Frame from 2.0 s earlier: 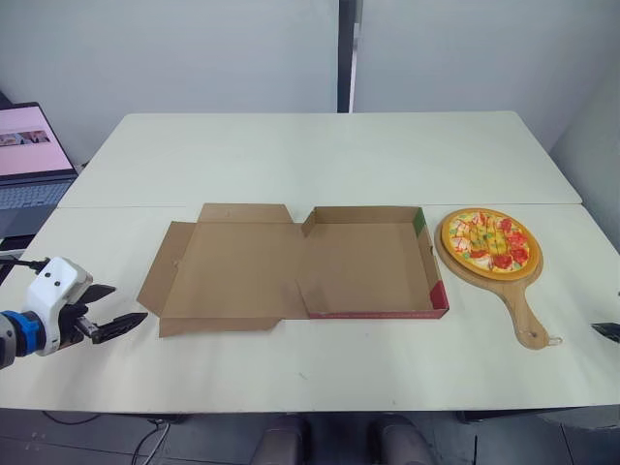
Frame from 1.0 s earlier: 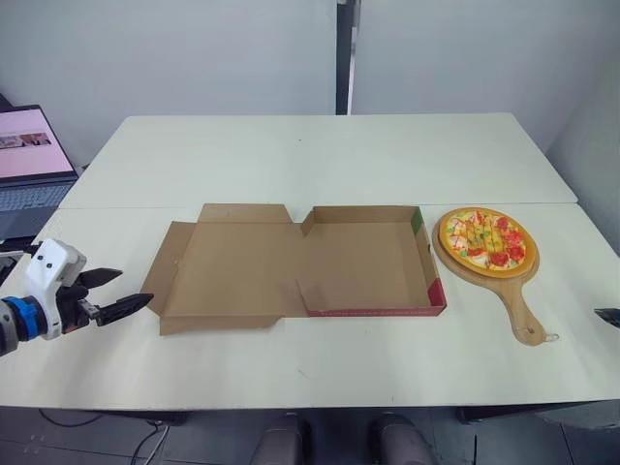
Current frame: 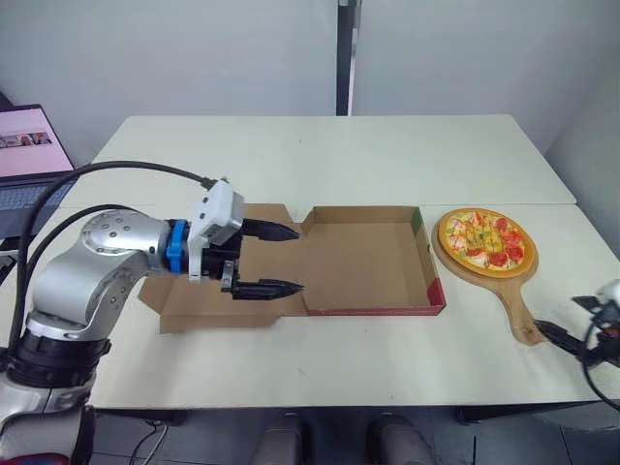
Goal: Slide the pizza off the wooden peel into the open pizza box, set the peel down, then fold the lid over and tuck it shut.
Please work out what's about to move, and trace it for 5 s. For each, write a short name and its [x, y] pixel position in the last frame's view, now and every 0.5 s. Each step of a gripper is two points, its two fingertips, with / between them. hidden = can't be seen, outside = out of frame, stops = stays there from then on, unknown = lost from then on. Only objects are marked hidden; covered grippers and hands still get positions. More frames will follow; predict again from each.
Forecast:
pizza: [488, 243] [488, 243] [489, 241] [492, 229] [491, 200] [439, 192] [412, 207] [389, 230] [370, 257] [364, 267] [367, 271]
wooden pizza peel: [494, 264] [494, 264] [494, 262] [497, 250] [500, 220] [449, 207] [425, 217] [416, 217] [419, 210] [449, 198] [501, 200]
left gripper: [300, 236]/[304, 287] [318, 243]/[316, 299] [325, 246]/[322, 302] [323, 235]/[321, 291] [303, 228]/[306, 280] [275, 233]/[281, 282] [272, 238]/[277, 288] [272, 240]/[276, 292] [274, 241]/[278, 293] [279, 237]/[284, 289] [291, 225]/[297, 276]
right gripper: [533, 322]/[572, 298] [500, 299]/[529, 288] [494, 295]/[521, 286] [505, 287]/[522, 282] [520, 262]/[538, 254] [485, 249]/[503, 233] [469, 251]/[482, 233] [464, 248]/[476, 228] [468, 242]/[479, 220] [493, 234]/[506, 216] [534, 248]/[553, 234]

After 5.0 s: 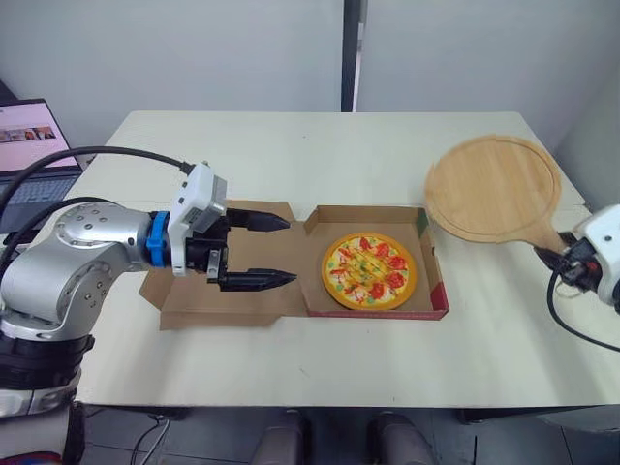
wooden pizza peel: [501, 200] [532, 250] [536, 270] [532, 270] [536, 271] stops
cardboard pizza box: [293, 267] [293, 267] [293, 267] [293, 267] [293, 267] [296, 265] [296, 265] [296, 265] [297, 253] [298, 236] [298, 220]
left gripper: [291, 225]/[297, 276] [335, 187]/[344, 242] [342, 202]/[348, 260] [294, 217]/[308, 263] [211, 255]/[233, 277] [205, 318]/[200, 332] [215, 295]/[211, 315] [224, 302]/[222, 311] [232, 290]/[230, 296] [240, 272]/[238, 277] [247, 254]/[246, 259]
right gripper: [534, 248]/[553, 234] [546, 297]/[564, 293] [542, 310]/[562, 305] [522, 283]/[561, 259] [413, 261]/[423, 211] [390, 270]/[391, 219] [391, 269]/[392, 217] [390, 267]/[391, 215] [387, 258]/[391, 207] [383, 247]/[392, 198] [379, 236]/[392, 189]

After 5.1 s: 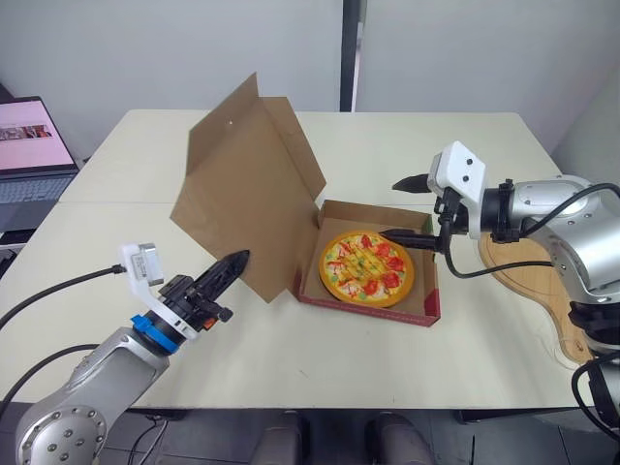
pizza: [366, 268] [367, 268] [367, 268] [362, 267] [354, 265] [353, 269] [354, 270] stops
cardboard pizza box: [298, 217] [302, 217] [306, 218] [319, 213] [338, 205] [364, 213] [379, 217] stops
left gripper: [249, 250]/[248, 255] [254, 254]/[253, 258] [259, 257]/[258, 261] [266, 240]/[265, 243] [274, 208]/[273, 212] [296, 188]/[295, 192] [310, 179]/[309, 183] [313, 178]/[312, 181] [315, 178]/[314, 182] [315, 174]/[309, 174] [314, 163]/[295, 153]
right gripper: [379, 233]/[392, 187] [398, 235]/[405, 200] [417, 236]/[417, 214] [428, 241]/[426, 227] [434, 248]/[433, 241] [437, 285]/[436, 280] [433, 290]/[433, 286] [440, 255]/[440, 252] [450, 214]/[450, 210] [454, 189]/[455, 185] [452, 188]/[453, 184]

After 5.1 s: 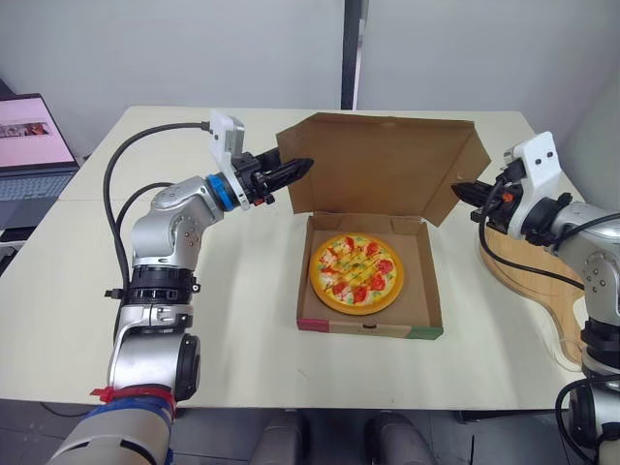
pizza: [356, 273] [356, 273] [367, 270] [373, 268] stops
cardboard pizza box: [378, 217] [379, 215] [392, 211] [398, 219] [393, 246] [389, 262] [388, 265] [388, 266] [390, 268] stops
left gripper: [314, 161]/[293, 149] [299, 155]/[298, 159] [322, 151]/[321, 155] [333, 160]/[332, 164] [327, 190]/[326, 194] [322, 209]/[321, 212] [318, 212]/[317, 216] [317, 218]/[316, 222] [318, 225]/[317, 230] [319, 233]/[318, 238] [305, 235]/[308, 245]
right gripper: [451, 188]/[452, 184] [452, 187]/[453, 183] [465, 178]/[465, 175] [468, 185]/[469, 182] [461, 217]/[463, 212] [456, 244]/[463, 237] [449, 264]/[466, 251] [451, 264]/[468, 251] [459, 251]/[470, 242] [468, 238]/[471, 233] [466, 240]/[468, 236]

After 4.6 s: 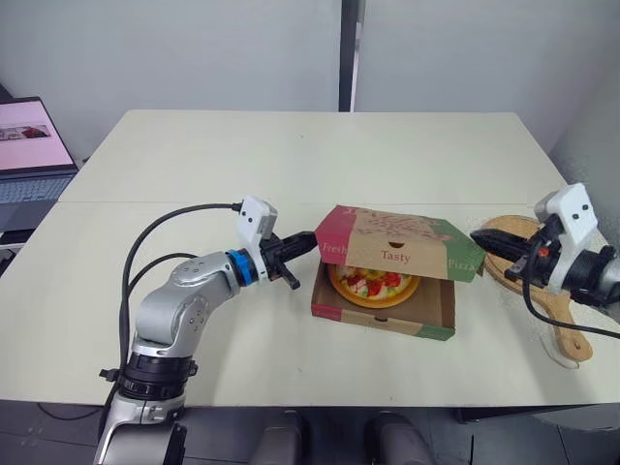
cardboard pizza box: [391, 270] [391, 272] [391, 274] [390, 274] [389, 275] [385, 276] [382, 277] stops
left gripper: [319, 234]/[318, 239] [302, 235]/[306, 247] [286, 235]/[294, 254] [305, 237]/[312, 253] [349, 241]/[350, 246] [361, 247]/[361, 251] [366, 255]/[365, 259] [369, 261]/[369, 265] [371, 259]/[370, 263] [374, 260]/[373, 264] [377, 272]/[376, 276]
right gripper: [470, 235]/[472, 232] [465, 241]/[467, 237] [460, 246]/[462, 242] [460, 251]/[462, 247] [464, 257]/[466, 253] [462, 272]/[464, 268] [458, 290]/[460, 286] [452, 305]/[455, 297] [436, 311]/[445, 282] [420, 316]/[436, 270] [413, 318]/[434, 274]

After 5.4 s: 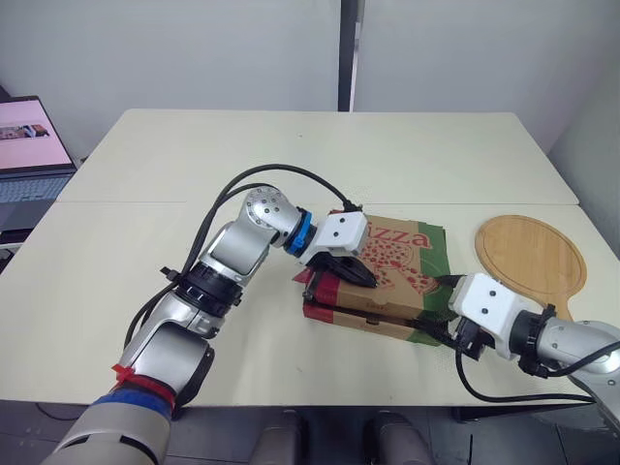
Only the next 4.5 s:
left gripper: [377, 282]/[376, 286] [374, 283]/[373, 287] [374, 283]/[373, 287] [372, 283]/[371, 287] [370, 282]/[369, 286] [367, 281]/[366, 285] [329, 259]/[328, 263] [300, 266]/[299, 270] [313, 275]/[312, 279] [323, 276]/[322, 281]
right gripper: [412, 322]/[434, 279] [408, 319]/[430, 276] [473, 308]/[500, 277] [449, 312]/[450, 308] [420, 300]/[422, 296] [391, 288]/[393, 284] [360, 282]/[362, 278] [356, 281]/[357, 277] stops

